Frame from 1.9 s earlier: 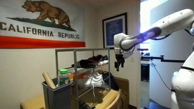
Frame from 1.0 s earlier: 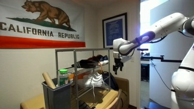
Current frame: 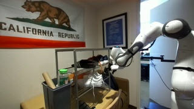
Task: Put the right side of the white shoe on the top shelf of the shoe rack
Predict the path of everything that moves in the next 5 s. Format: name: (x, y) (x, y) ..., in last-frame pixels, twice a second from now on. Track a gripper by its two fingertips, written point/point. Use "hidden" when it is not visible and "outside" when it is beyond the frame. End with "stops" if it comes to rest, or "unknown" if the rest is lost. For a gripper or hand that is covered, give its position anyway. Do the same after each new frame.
white sneaker: (94, 78) (94, 78) (94, 78) (94, 78) (94, 78) (94, 78) (94, 78) (95, 78) (97, 79) (100, 78) (106, 78)
gripper: (112, 74)/(106, 75) (110, 71)/(103, 72) (107, 72)/(100, 73) (104, 74)/(97, 75) (103, 75)/(97, 76) (103, 77)/(98, 77) (101, 77)/(99, 78) (101, 77)/(100, 78) (102, 78)/(101, 78) (107, 78)/(106, 78) (114, 78)/(113, 78)

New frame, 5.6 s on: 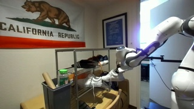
white sneaker: (113, 77) (115, 74) (118, 70) (117, 60) (116, 51) (115, 42) (111, 34) (102, 37) (96, 42) (94, 43) (94, 42)
gripper: (120, 75)/(120, 75) (122, 72)/(122, 73) (125, 66)/(124, 66) (124, 57)/(123, 57) (123, 48)/(122, 48) (122, 39)/(121, 39) (119, 31)/(118, 31) (109, 34)/(108, 34) (102, 39)/(102, 40) (100, 41)/(99, 41) (101, 41)/(100, 41)

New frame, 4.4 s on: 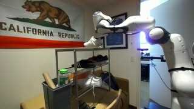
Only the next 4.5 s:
gripper: (100, 41)/(100, 41) (101, 41)/(100, 41) (101, 43)/(100, 43) (102, 42)/(98, 41) (106, 40)/(99, 40) (108, 37)/(101, 37) (113, 35)/(105, 37) (119, 34)/(111, 38) (119, 38)/(112, 41) (116, 45)/(110, 49)

